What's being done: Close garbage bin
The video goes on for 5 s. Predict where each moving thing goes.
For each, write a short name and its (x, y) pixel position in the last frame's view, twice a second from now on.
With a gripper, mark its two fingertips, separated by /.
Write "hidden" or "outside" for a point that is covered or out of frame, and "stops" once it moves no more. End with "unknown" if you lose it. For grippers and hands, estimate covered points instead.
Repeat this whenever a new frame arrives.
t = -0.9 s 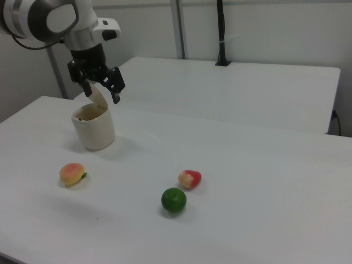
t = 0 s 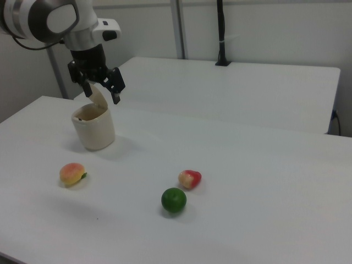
cream garbage bin lid: (95, 96) (95, 96) (95, 96) (95, 96) (95, 96) (95, 96) (95, 96) (95, 96) (94, 96) (93, 98) (90, 103)
gripper: (117, 102)/(92, 96) (114, 103)/(94, 99) (104, 104)/(103, 104) (101, 106)/(101, 106) (104, 89)/(104, 89) (102, 75)/(102, 75) (101, 78)/(100, 78) (101, 81)/(101, 81) (95, 82)/(94, 82) (95, 91)/(95, 90) (92, 100)/(92, 100)

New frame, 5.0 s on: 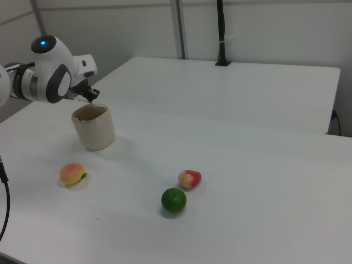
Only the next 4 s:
cream garbage bin lid: (90, 103) (90, 107) (90, 111) stops
gripper: (92, 100)/(92, 100) (85, 104)/(84, 104) (84, 113)/(84, 113) (84, 115)/(84, 115) (84, 115)/(84, 115) (86, 112)/(85, 112) (84, 108)/(75, 104) (87, 109)/(66, 101) (113, 110)/(91, 102)

